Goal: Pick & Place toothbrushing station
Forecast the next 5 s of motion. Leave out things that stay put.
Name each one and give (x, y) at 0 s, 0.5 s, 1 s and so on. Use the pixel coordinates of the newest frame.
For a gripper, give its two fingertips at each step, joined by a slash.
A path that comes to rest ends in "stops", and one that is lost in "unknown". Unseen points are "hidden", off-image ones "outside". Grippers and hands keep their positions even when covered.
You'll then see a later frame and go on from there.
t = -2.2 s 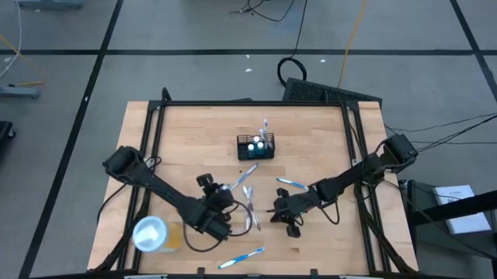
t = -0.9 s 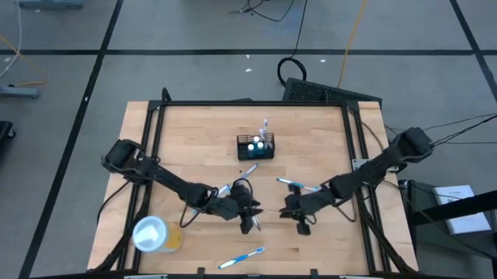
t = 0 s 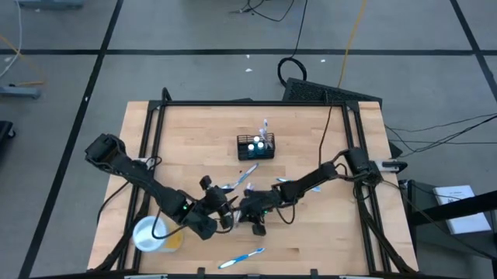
purple and white toothbrush: (243, 205) (242, 203) (243, 202) (243, 202) (243, 202) (244, 202) (245, 202) (246, 202) (267, 198) stops
purple and white toothbrush: (245, 206) (242, 205) (241, 205) (241, 205) (241, 205) (242, 204) (242, 204) (242, 204) (262, 208) stops
robot's left gripper: (235, 189)/(238, 196) (230, 190)/(234, 197) (242, 203)/(245, 209) (241, 212)/(244, 218) (236, 221)/(240, 226) (233, 215)/(237, 220) (236, 215)/(240, 219) (237, 215)/(241, 219) (237, 210)/(237, 210) (238, 205)/(239, 206) (246, 209)/(249, 216)
robot's right gripper: (239, 222)/(239, 222) (234, 201)/(234, 201) (270, 200)/(270, 200) (287, 206)/(286, 202) (289, 208)/(288, 201) (290, 211)/(290, 204) stops

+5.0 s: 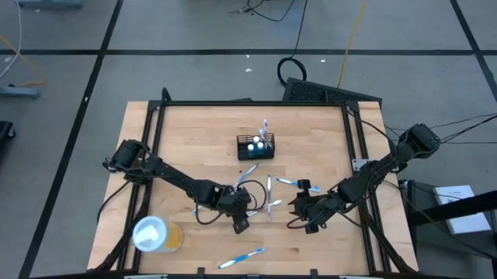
purple and white toothbrush: (262, 208) (262, 208) (259, 203) (256, 199) (253, 195) (253, 194) (254, 194) (254, 193) (255, 192) (260, 183) (266, 171)
robot's left gripper: (246, 209)/(249, 216) (244, 208)/(247, 217) (244, 208)/(245, 211) (240, 196)/(240, 196) (247, 202)/(247, 203) (244, 190)/(246, 199) (246, 192)/(247, 203) (245, 191)/(247, 200) (246, 193)/(246, 194) stops

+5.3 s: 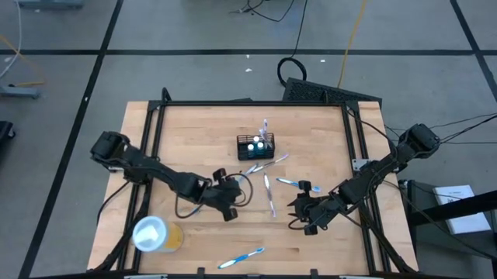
light blue toothbrush: (243, 177) (243, 177) (243, 177) (243, 177) (241, 180) (239, 182) (239, 183) (238, 184) (246, 186) stops
robot's left gripper: (241, 193)/(241, 193) (246, 194)/(247, 195) (245, 177)/(246, 179) (234, 190)/(235, 192) (222, 192)/(222, 193) (229, 193)/(229, 194) (227, 178)/(228, 179) (220, 196)/(220, 198) (252, 205)/(253, 206) (240, 186)/(240, 188) (243, 174)/(239, 183)
robot's right gripper: (288, 214)/(288, 207) (290, 197)/(291, 190) (288, 189)/(289, 182) (292, 196)/(292, 189) (292, 198)/(292, 191) (290, 205)/(290, 198) (288, 204)/(288, 197) (290, 208)/(290, 201) stops

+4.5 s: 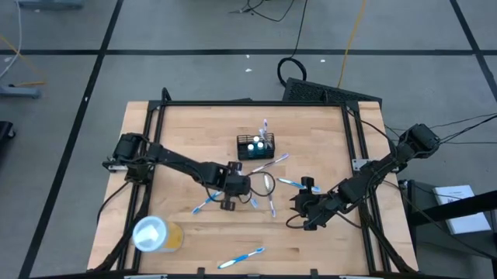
light blue toothbrush: (248, 189) (248, 189) (248, 189) (250, 188) (252, 188) (252, 188) (254, 188) (256, 189) (257, 197) (246, 196) (235, 189)
robot's left gripper: (240, 186)/(240, 188) (243, 174)/(239, 183) (243, 176)/(239, 182) (246, 178)/(241, 183) (252, 175)/(246, 180) (253, 174)/(246, 179) (251, 179)/(247, 182) (248, 182)/(247, 183) (251, 192)/(251, 193) (246, 199)/(246, 201) (238, 186)/(238, 187)
robot's right gripper: (290, 208)/(290, 201) (291, 208)/(290, 201) (291, 209)/(291, 202) (292, 210)/(291, 203) (292, 210)/(291, 203) (292, 210)/(291, 203) (292, 210)/(291, 203) (292, 212)/(291, 205) (294, 216)/(293, 209) (291, 214)/(291, 206) (264, 198)/(263, 190)

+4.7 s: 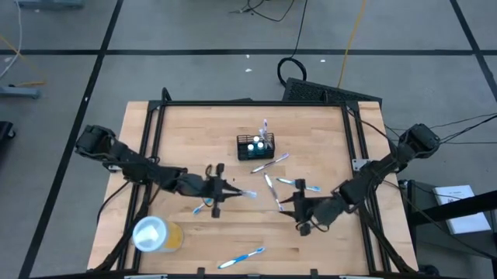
light blue toothbrush: (238, 193) (233, 186) (228, 180) (224, 176) (224, 176) (225, 175) (225, 173) stops
robot's left gripper: (243, 192)/(243, 193) (236, 183)/(236, 184) (233, 174)/(233, 175) (234, 174)/(234, 175) (234, 175)/(234, 176) (234, 174)/(234, 175) stops
robot's right gripper: (279, 211)/(278, 204) (258, 189)/(258, 181) (249, 186)/(249, 178) (246, 185)/(246, 177) (246, 186)/(246, 178) (247, 187)/(246, 179) (245, 177)/(244, 169) (238, 173)/(237, 162) (236, 171)/(235, 160) (226, 173)/(226, 168) (226, 175)/(225, 170)

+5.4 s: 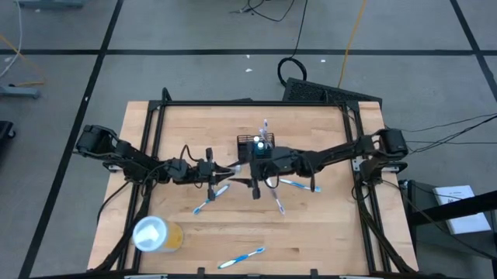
light blue toothbrush: (228, 171) (228, 171) (229, 172) (235, 168) (239, 157) (243, 146) (245, 139) (245, 134) (243, 138) (241, 141) (241, 142)
robot's left gripper: (235, 171)/(235, 172) (235, 171)/(235, 172) (235, 173)/(235, 174) (235, 171)/(235, 177) (225, 166)/(225, 174) (218, 170)/(219, 178) (219, 168)/(219, 176) (219, 164)/(219, 172) stops
robot's right gripper: (228, 178)/(227, 167) (233, 175)/(233, 167) (233, 167)/(233, 167) (237, 160)/(237, 160) (239, 153)/(239, 152) (244, 138)/(244, 138) (246, 125)/(246, 125) (243, 126)/(243, 125) (240, 131)/(240, 130) (235, 134)/(235, 133) (235, 136)/(236, 133)

